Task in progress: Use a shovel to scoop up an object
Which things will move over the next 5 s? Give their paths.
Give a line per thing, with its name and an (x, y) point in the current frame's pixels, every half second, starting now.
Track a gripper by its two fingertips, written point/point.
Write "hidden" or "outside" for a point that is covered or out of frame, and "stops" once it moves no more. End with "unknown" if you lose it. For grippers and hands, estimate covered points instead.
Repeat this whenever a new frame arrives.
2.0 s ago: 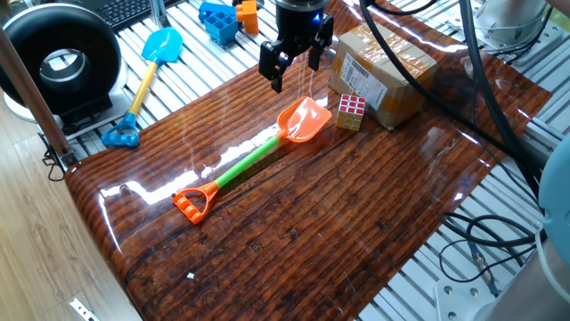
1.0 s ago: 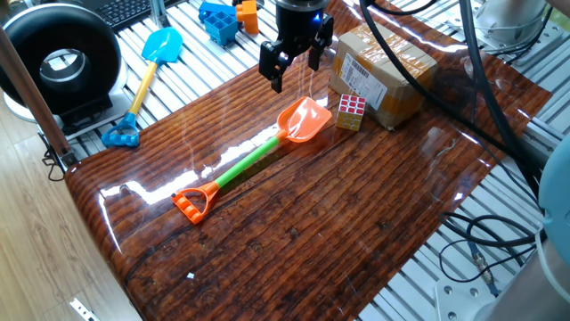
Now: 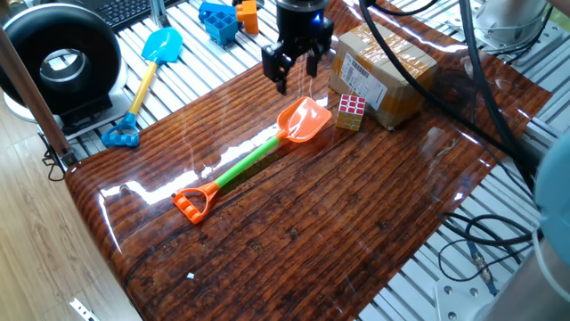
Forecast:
gripper: (283, 96)/(308, 83) (306, 102)/(306, 102) (307, 103)/(307, 103) (297, 96)/(298, 96) (294, 97)/(295, 97) (291, 98)/(292, 96) (293, 93)/(293, 92) (290, 89)/(290, 89) (296, 89)/(296, 88) (298, 89)/(297, 87) (294, 97)/(286, 85)

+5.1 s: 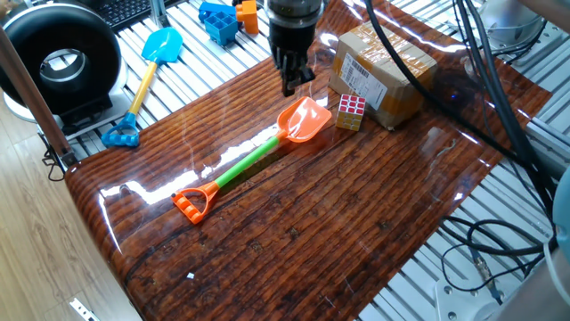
gripper: (290, 104)/(279, 89) (284, 120)/(271, 101) (285, 130)/(271, 111) (286, 135)/(272, 116) (287, 136)/(274, 117) (288, 136)/(276, 116) (288, 137)/(276, 117) (293, 141)/(279, 119) (288, 144)/(271, 120) (277, 149)/(261, 124) (270, 152)/(255, 129)

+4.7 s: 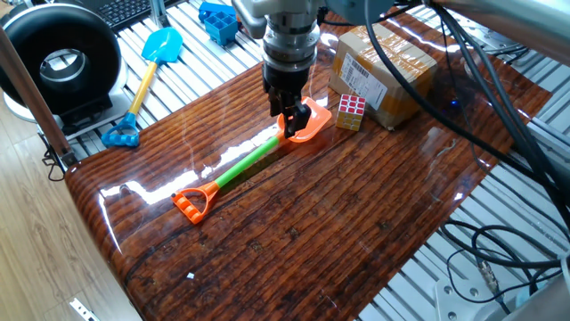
gripper: (274, 150)/(259, 126) (269, 152)/(255, 129) (271, 153)/(257, 131) (279, 155)/(264, 133) (273, 156)/(259, 135) (263, 159)/(250, 137) (262, 163)/(250, 142) (263, 165)/(251, 145) (263, 167)/(252, 148) (262, 168)/(253, 153) (258, 162)/(255, 156)

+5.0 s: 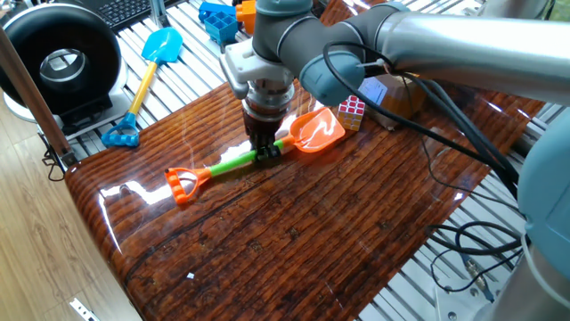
orange toy shovel with green shaft: (259, 152) (256, 150) (255, 147) (254, 146) (253, 145) (253, 145) (256, 145) (259, 144) (259, 144) (259, 144) (253, 134)
gripper: (258, 162)/(255, 156) (255, 159)/(252, 152) (253, 156)/(250, 149) (252, 153)/(250, 147) (257, 150)/(255, 143) (259, 151)/(258, 145) (257, 154)/(255, 147) (260, 154)/(259, 148) (264, 153)/(263, 147) (264, 146)/(261, 140) (255, 138)/(252, 133)

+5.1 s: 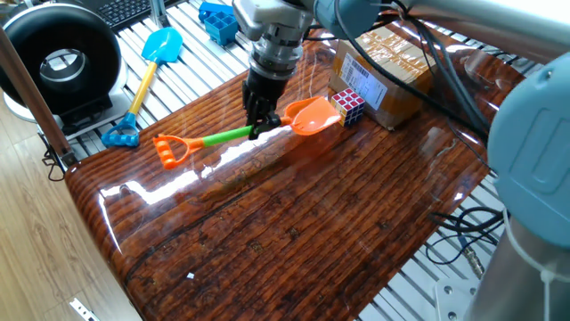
orange toy shovel with green shaft: (250, 130) (243, 128) (240, 128) (243, 127) (248, 126) (250, 125) (253, 124) (256, 123) stops
gripper: (254, 139)/(250, 133) (243, 139)/(240, 133) (243, 137)/(239, 130) (249, 136)/(244, 130) (253, 135)/(249, 129) (258, 134)/(254, 127) (262, 133)/(257, 126) (265, 133)/(261, 126) (265, 134)/(261, 128) (263, 136)/(258, 129) (260, 137)/(255, 130)

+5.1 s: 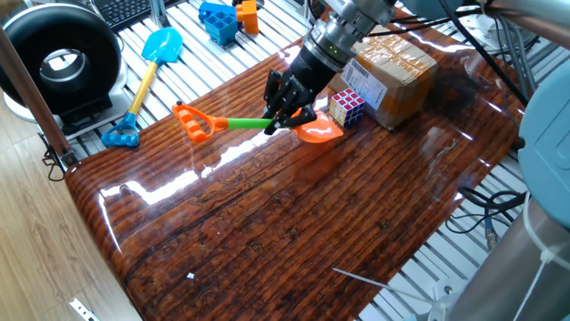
orange toy shovel with green shaft: (260, 124) (255, 126) (253, 126) (256, 127) (258, 128) (275, 131) (278, 132) (278, 132) (278, 132) (265, 130) (265, 130)
gripper: (265, 134)/(261, 128) (263, 136)/(258, 129) (260, 137)/(255, 130) (258, 136)/(253, 129) (257, 136)/(252, 129) (258, 136)/(253, 129) (260, 136)/(255, 130) (272, 140)/(268, 133) (280, 141)/(276, 135) (275, 142)/(271, 135) (269, 140)/(264, 134)

